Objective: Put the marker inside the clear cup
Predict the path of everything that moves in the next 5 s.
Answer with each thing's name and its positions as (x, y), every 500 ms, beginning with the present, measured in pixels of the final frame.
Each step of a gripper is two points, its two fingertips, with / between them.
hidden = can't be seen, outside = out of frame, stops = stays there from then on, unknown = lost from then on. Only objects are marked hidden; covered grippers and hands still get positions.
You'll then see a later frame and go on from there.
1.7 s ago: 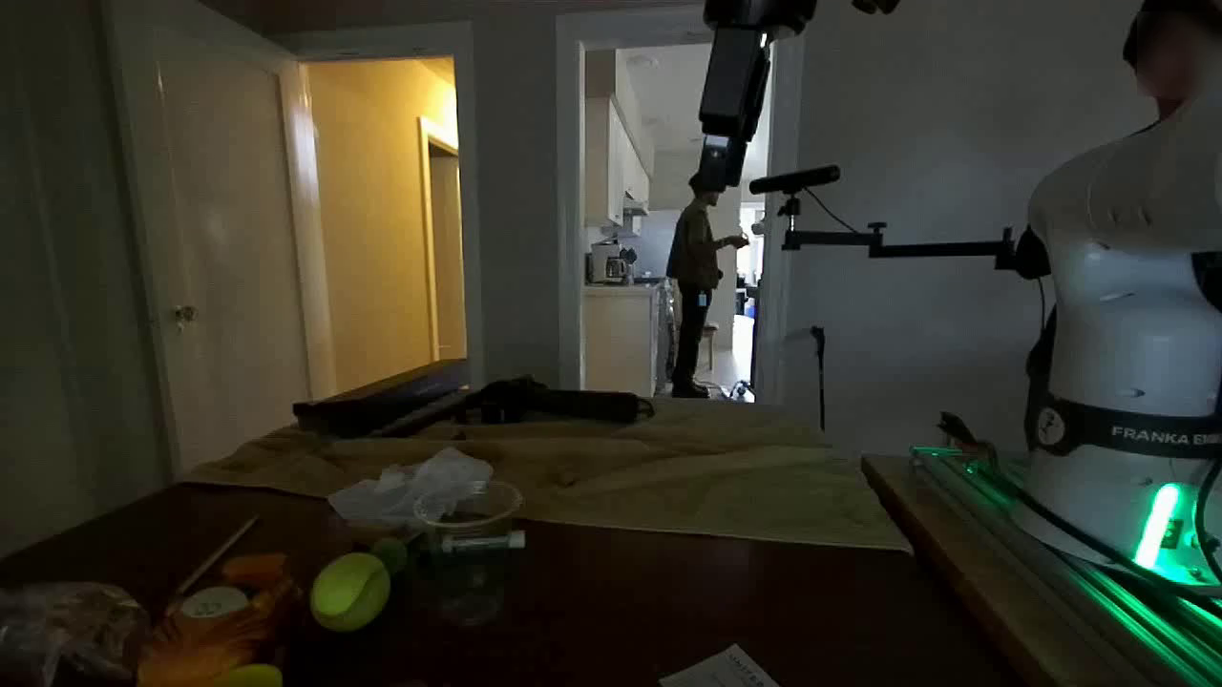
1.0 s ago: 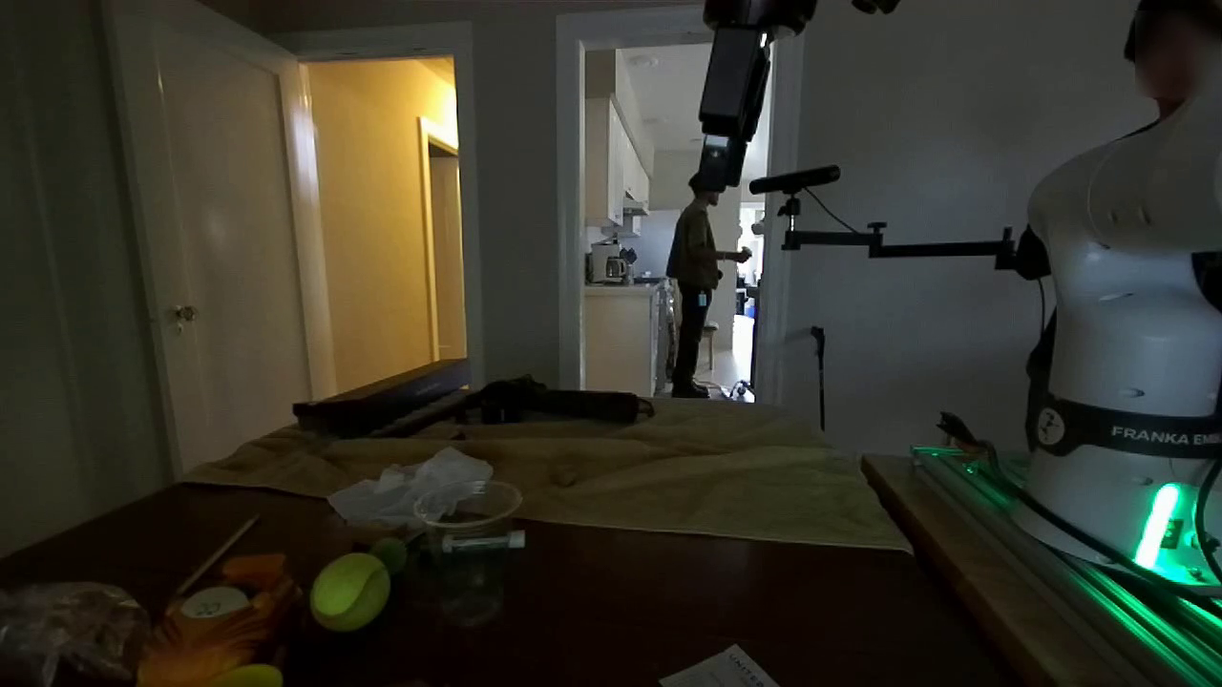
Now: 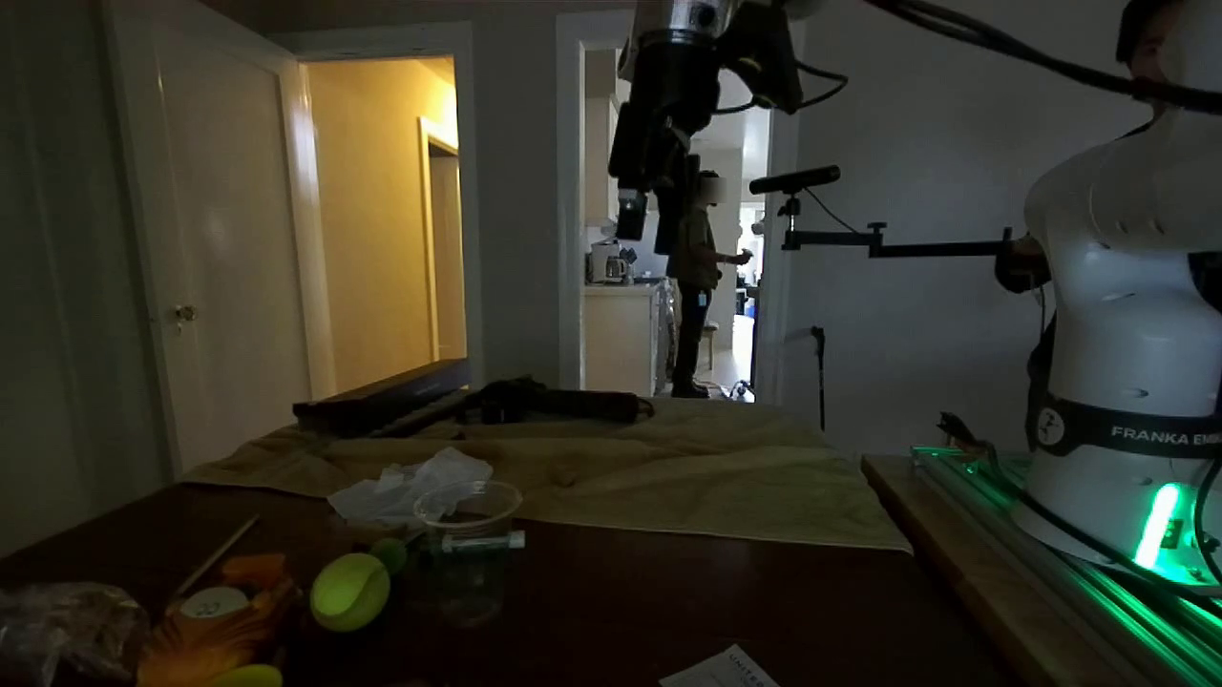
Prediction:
gripper: (663, 252)/(629, 238) (648, 293)/(618, 288) (617, 301)/(589, 296) (609, 359)/(599, 366) (609, 364)/(600, 372) (585, 392)/(581, 407) (567, 418)/(561, 436) (551, 422)/(544, 442) (512, 459)/(511, 484) (502, 471)/(502, 498) (504, 490)/(504, 519)

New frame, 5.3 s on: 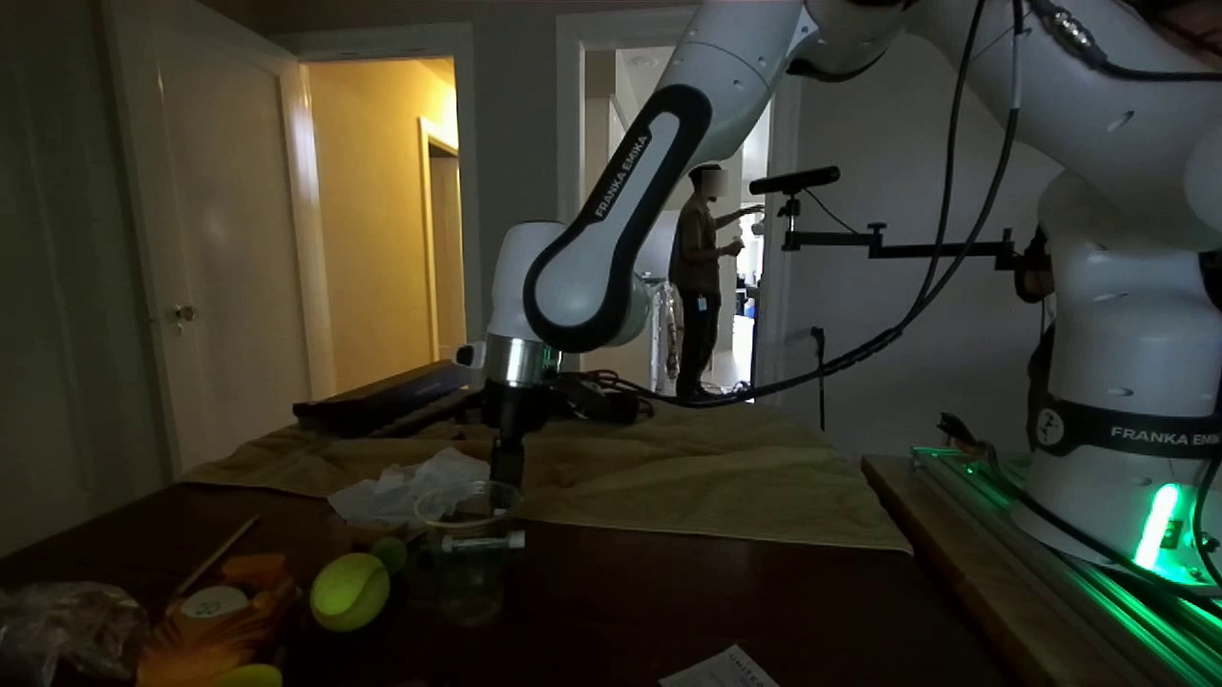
white marker with green cap: (474, 544) (474, 544) (474, 544) (474, 544) (474, 544) (476, 539) (483, 521) (482, 521) (481, 513) (449, 502) (426, 454)
gripper: (497, 505)/(497, 536) (475, 522)/(463, 556) (476, 514)/(455, 548) (474, 503)/(454, 537) (468, 515)/(448, 549) (473, 514)/(456, 548) (486, 505)/(468, 541) (482, 512)/(471, 530) (476, 518)/(472, 525) (437, 509)/(432, 516) (415, 455)/(409, 461)

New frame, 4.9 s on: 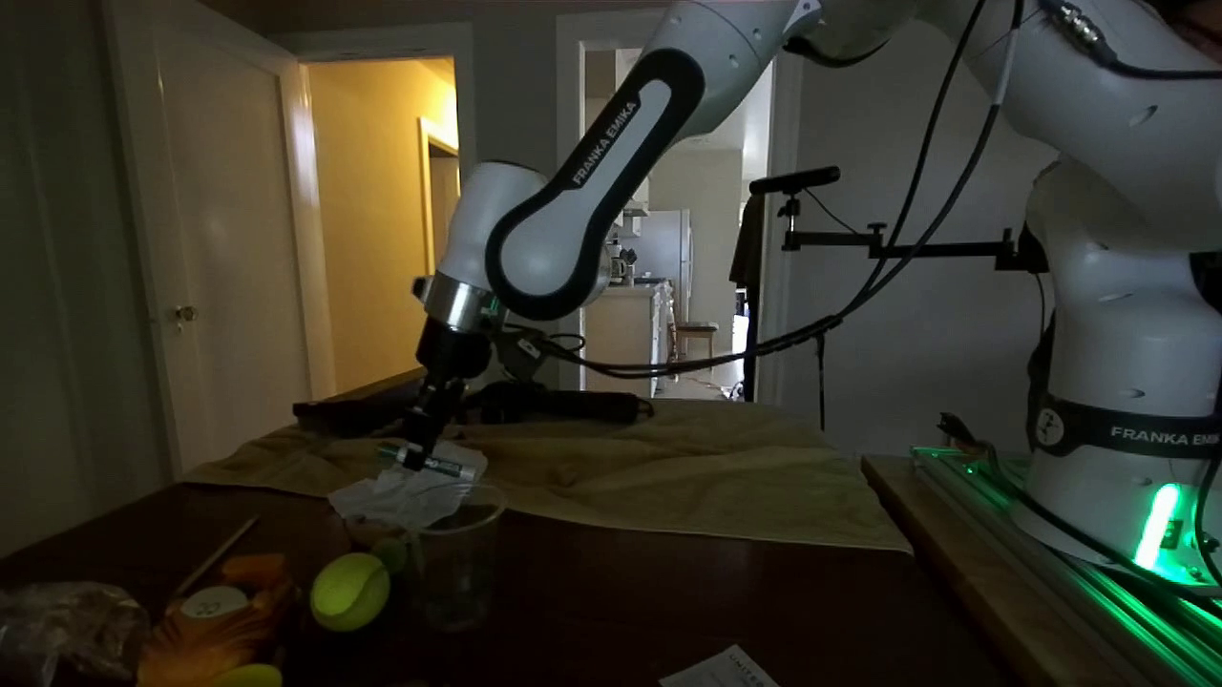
white marker with green cap: (428, 462) (420, 410) (415, 398) (389, 396) (366, 393) (362, 391) (358, 390) (387, 405) (433, 422) (409, 417) (374, 410)
gripper: (418, 465)/(412, 471) (412, 410)/(406, 415) (403, 396)/(397, 403) (366, 397)/(359, 407) (351, 386)/(343, 397) (348, 390)/(339, 401) (344, 377)/(335, 390) (374, 394)/(364, 410) (426, 408)/(417, 424) (423, 417)/(417, 433) (364, 397)/(352, 413)

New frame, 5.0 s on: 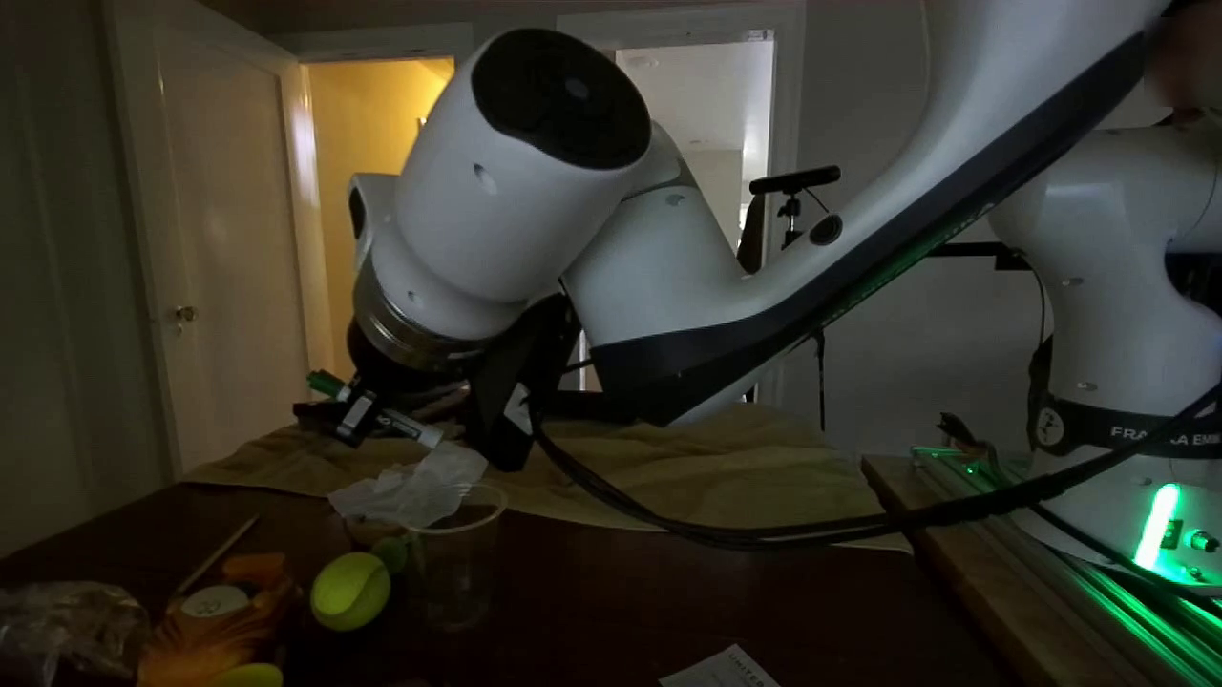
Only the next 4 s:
white marker with green cap: (374, 410) (367, 416) (423, 524) (449, 564) stops
gripper: (364, 397)/(352, 413) (356, 398)/(341, 413) (372, 383)/(326, 430) (387, 370)/(314, 445) (318, 398)/(240, 482) (290, 399)/(208, 454) (302, 370)/(225, 390) (323, 477)/(233, 498) (356, 415)/(285, 389)

